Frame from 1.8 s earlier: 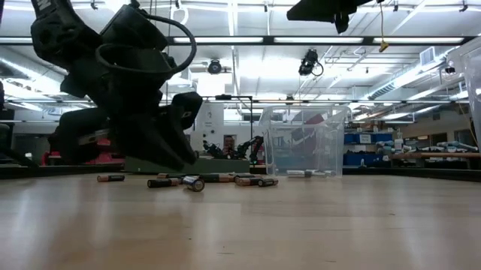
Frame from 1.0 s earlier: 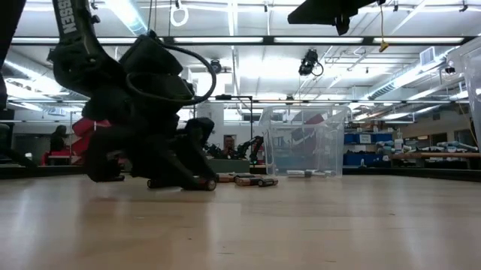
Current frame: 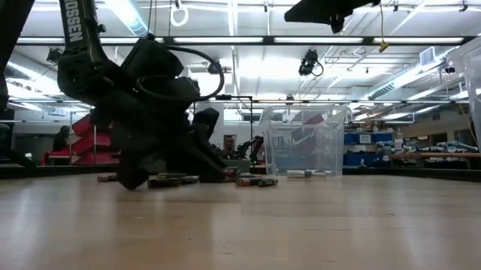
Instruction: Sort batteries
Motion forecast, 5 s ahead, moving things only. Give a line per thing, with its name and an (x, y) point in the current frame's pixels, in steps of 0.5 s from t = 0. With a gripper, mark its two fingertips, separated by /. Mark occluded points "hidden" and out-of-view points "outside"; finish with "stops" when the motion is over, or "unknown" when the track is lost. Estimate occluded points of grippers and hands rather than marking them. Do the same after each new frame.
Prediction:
black and copper battery: (225, 175) (255, 117) (256, 36) (247, 11) hidden hidden hidden hidden hidden (256, 16) (277, 48)
black and copper battery: (164, 183) (174, 182) stops
robot's left gripper: (228, 171)/(226, 173) (251, 115)/(251, 117) (258, 39)/(258, 39) outside outside outside outside outside (247, 7)/(250, 3) (241, 46)/(247, 45) (232, 88)/(239, 91)
robot's right gripper: (286, 17)/(286, 17) (284, 8)/(284, 8) outside outside outside outside outside outside outside outside (278, 40)/(280, 40)

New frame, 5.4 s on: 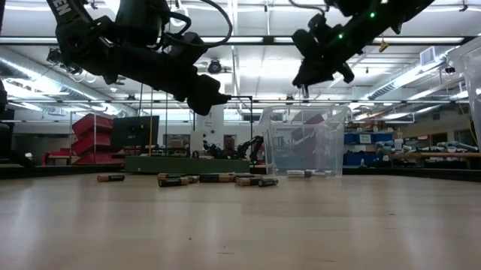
black and copper battery: (305, 90) (302, 116) (304, 173) (311, 173) (315, 173) stops
robot's left gripper: (219, 95)/(227, 100) (219, 95)/(227, 99) (223, 95)/(231, 99) (220, 103)/(225, 108) (191, 109)/(186, 110) (167, 144)/(159, 147) (173, 153)/(164, 158) (161, 163)/(153, 169) (112, 164)/(107, 171) (109, 177)/(104, 184) (118, 175)/(114, 182)
robot's right gripper: (295, 83)/(297, 84) (291, 95)/(294, 96) (287, 88)/(291, 90) (277, 44)/(280, 46) (283, 46)/(286, 48) (297, 64)/(299, 66) (306, 64)/(308, 66) (306, 64)/(308, 66) (304, 64)/(307, 65) (304, 65)/(307, 66) (304, 51)/(308, 51)

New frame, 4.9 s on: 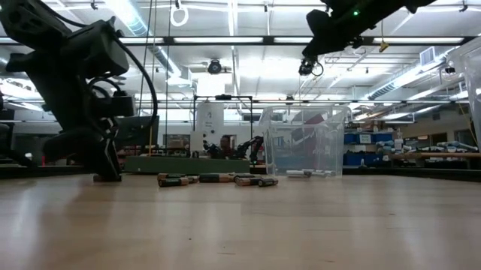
black and copper battery: (107, 178) (107, 178) (107, 178) (107, 178) (107, 178) (107, 178) (107, 178) (108, 178) (112, 178) (117, 178) (140, 178)
robot's left gripper: (117, 175)/(113, 182) (133, 169)/(130, 175) (149, 159)/(148, 163) (153, 156)/(153, 159) (151, 157)/(151, 160) (118, 164)/(112, 169) (111, 157)/(104, 161) (105, 170)/(99, 176) (104, 180)/(100, 185) (110, 178)/(110, 178) (161, 108)/(161, 108)
robot's right gripper: (304, 53)/(308, 53) (295, 36)/(297, 38) (293, 34)/(293, 34) (291, 23)/(291, 23) (289, 28)/(289, 28) (289, 28)/(289, 28) (290, 32)/(290, 32) (292, 46)/(292, 46) (285, 2)/(285, 2) (285, 7)/(285, 7) (286, 2)/(286, 2)

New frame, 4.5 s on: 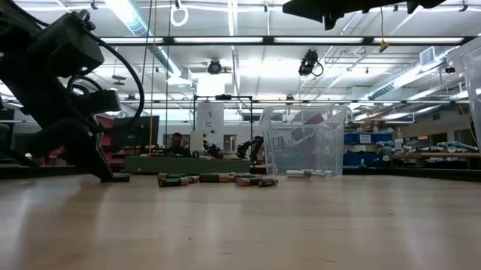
black and copper battery: (116, 178) (139, 178) (152, 178) (151, 178) (150, 178) (149, 178) (148, 178) (149, 178) (154, 178) (159, 178) (159, 178)
robot's left gripper: (109, 179)/(108, 179) (160, 109)/(160, 109) (144, 153)/(143, 154) (143, 178)/(142, 186) (135, 183)/(135, 188) (134, 184)/(134, 184) (114, 182)/(114, 183) (142, 147)/(146, 149) (145, 160)/(156, 156) (148, 165)/(160, 161) (146, 177)/(158, 173)
robot's right gripper: (285, 8)/(285, 8) (286, 3)/(286, 3) (287, 1)/(287, 1) (280, 12)/(280, 12) (276, 16)/(276, 16) (276, 17)/(276, 17) (276, 18)/(276, 18) (276, 22)/(276, 22) stops

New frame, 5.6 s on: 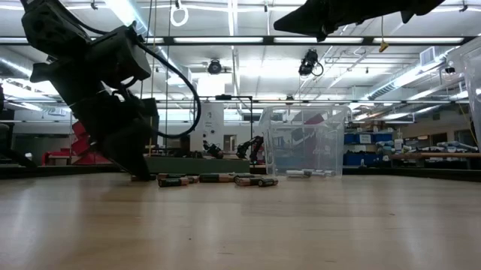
black and copper battery: (144, 178) (145, 178) (153, 156) (210, 35) (217, 4) (228, 2) (234, 3) (236, 7) (249, 3) (291, 13) hidden
robot's left gripper: (138, 179)/(143, 182) (131, 187)/(132, 187) (152, 161)/(153, 161) (205, 42)/(206, 42) (214, 11)/(214, 11) (229, 0)/outside (237, 0)/(237, 0) (237, 6)/(238, 4) (234, 41)/(241, 38) (234, 53)/(241, 51) (230, 65)/(238, 66)
robot's right gripper: (276, 26)/(276, 26) (276, 27)/(276, 27) (276, 29)/(276, 29) (254, 17)/(254, 17) outside outside outside outside outside (281, 1)/(281, 2) (349, 39)/(348, 41)

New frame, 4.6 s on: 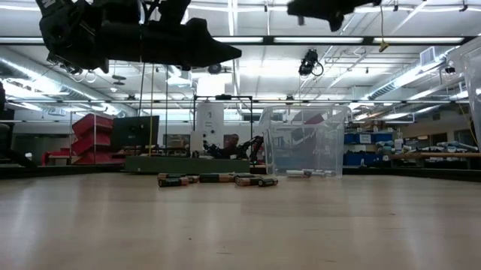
black and copper battery: (301, 16) hidden (449, 18) hidden hidden hidden hidden hidden hidden hidden hidden
robot's left gripper: (233, 55)/(241, 54) (230, 66)/(238, 66) (229, 70)/(237, 71) (228, 72)/(236, 74) (227, 74)/(235, 77) (227, 76)/(235, 78) (228, 75)/(235, 78) (220, 79)/(217, 77) (174, 140)/(166, 142) (178, 157)/(170, 161) (171, 172)/(162, 176)
robot's right gripper: (289, 9)/(289, 10) (369, 47)/(368, 50) (432, 10)/(430, 15) outside outside outside outside outside/(345, 4) (298, 30)/(297, 33) stops

